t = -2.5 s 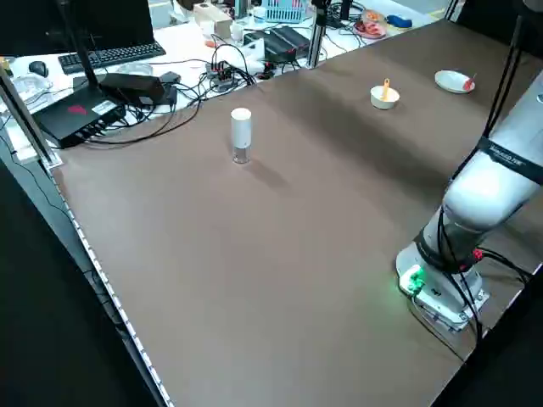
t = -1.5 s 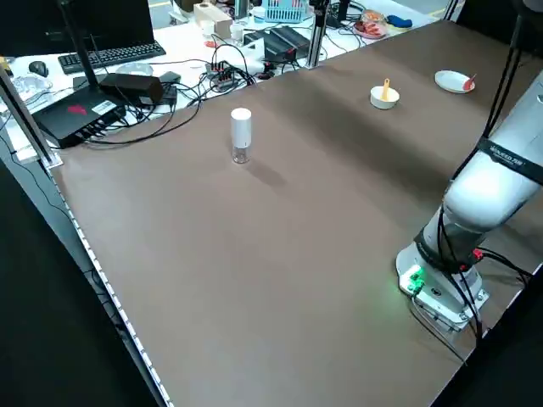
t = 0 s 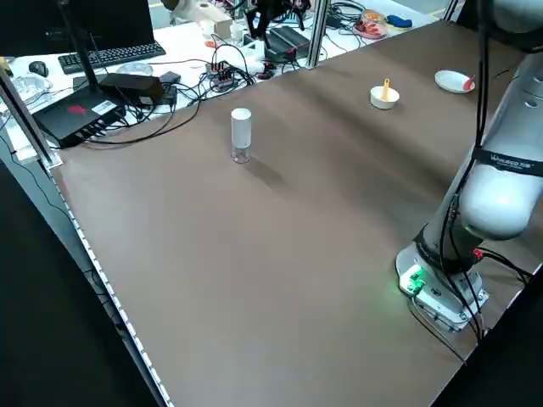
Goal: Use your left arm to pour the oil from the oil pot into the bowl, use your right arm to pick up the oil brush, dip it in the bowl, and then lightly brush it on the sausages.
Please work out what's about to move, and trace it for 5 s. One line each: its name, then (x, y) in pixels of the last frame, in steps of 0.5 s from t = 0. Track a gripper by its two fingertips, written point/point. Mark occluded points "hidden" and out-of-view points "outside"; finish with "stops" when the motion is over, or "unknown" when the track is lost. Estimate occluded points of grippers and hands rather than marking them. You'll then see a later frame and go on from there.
left gripper: (266, 45)/(303, 29) (237, 58)/(270, 51) (208, 70)/(238, 73) (226, 98)/(253, 107) (242, 122)/(267, 137) (240, 125)/(264, 141) (237, 124)/(260, 139) (240, 119)/(260, 132) (245, 120)/(262, 131) (251, 113)/(267, 122) (257, 99)/(273, 107)

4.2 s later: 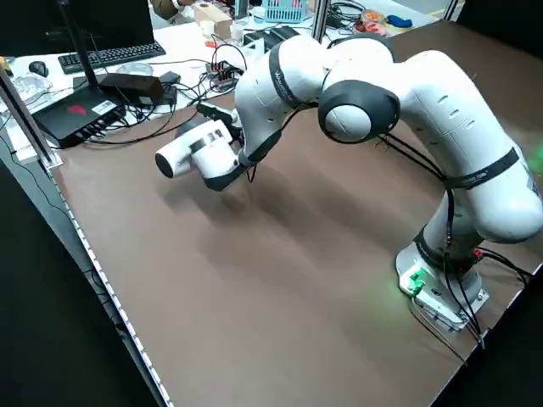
clear oil bottle with white top: hidden hidden hidden hidden hidden (320, 68) (345, 70) (352, 75) (360, 81) (366, 85) (366, 85)
left gripper: (248, 121)/(263, 131) (253, 107)/(269, 116) (259, 94)/(276, 102) (273, 77)/(290, 84) (291, 60)/(309, 65) (314, 52)/(333, 57) (340, 57)/(358, 62) (348, 62)/(366, 69) (357, 68)/(373, 76) (364, 72)/(379, 81) (363, 72)/(378, 82)

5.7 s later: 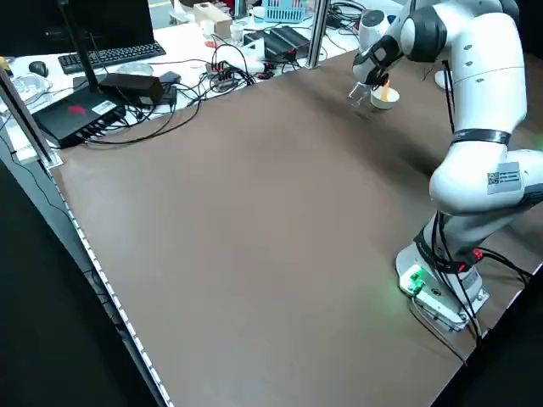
clear oil bottle with white top: (365, 85) (358, 83) (352, 82) (346, 83) (334, 85) (315, 84) (300, 84) hidden hidden hidden hidden
left gripper: (362, 73)/(378, 82) (356, 72)/(371, 81) (349, 71)/(365, 79) (343, 71)/(359, 79) (330, 72)/(347, 79) (312, 71)/(329, 79) (294, 72)/(311, 80) (278, 86)/(296, 93) (265, 99)/(283, 106) (261, 111)/(279, 118) (260, 114)/(278, 121)

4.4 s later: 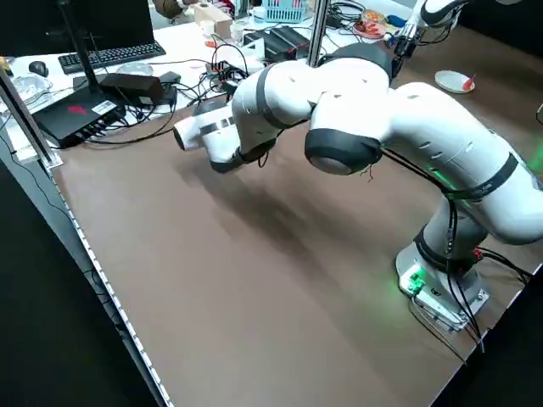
orange oil brush: hidden hidden hidden (391, 88) (422, 67) (447, 53) (453, 62) (458, 71) (462, 77) hidden hidden
left gripper: (261, 110)/(279, 117) (260, 113)/(278, 120) (260, 116)/(277, 123) (259, 119)/(277, 125) (259, 119)/(277, 125) (258, 119)/(277, 126) (256, 119)/(279, 128) (254, 119)/(281, 130) (252, 110)/(283, 122) (253, 76)/(285, 87) (256, 47)/(288, 55)
right gripper: (386, 75)/(395, 79) (386, 76)/(393, 79) (385, 78)/(391, 80) (391, 75)/(395, 76) (418, 53)/(423, 55) (440, 39)/(446, 39) (445, 49)/(450, 50) (450, 59)/(455, 60) (454, 66)/(459, 67) (454, 62)/(459, 63) (454, 59)/(459, 60)

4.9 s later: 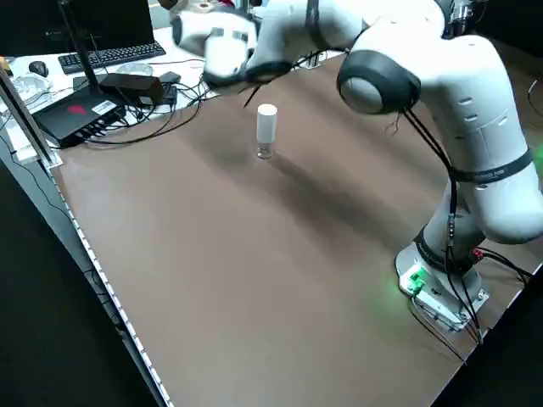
orange oil brush: hidden hidden hidden (468, 63) (466, 70) (465, 75) (453, 75) (436, 75) (417, 79) (398, 82) (389, 85)
left gripper: (254, 47)/(286, 56) (272, 47)/(304, 50) (290, 46)/(321, 45) (307, 46)/(337, 40) (310, 49)/(334, 44) (308, 49)/(330, 44) (304, 51)/(325, 46) (301, 51)/(321, 45) (301, 47)/(320, 40) (300, 43)/(319, 35) (301, 43)/(319, 35)
right gripper: (454, 59)/(459, 60) (456, 56)/(461, 56) (458, 52)/(463, 52) (460, 49)/(465, 49) (456, 57)/(462, 57) (454, 65)/(460, 65) (445, 66)/(451, 66) (431, 65)/(436, 65) (415, 66)/(420, 67) (400, 67)/(404, 68) (392, 69)/(396, 71)

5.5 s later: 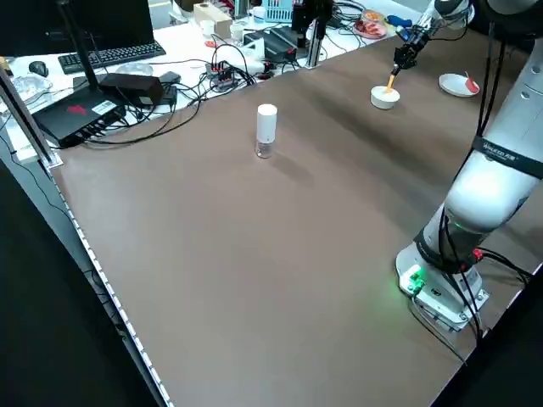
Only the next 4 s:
right gripper: (391, 74)/(395, 75) (403, 60)/(408, 62) (415, 46)/(421, 49) (424, 35)/(431, 39) outside outside outside outside outside

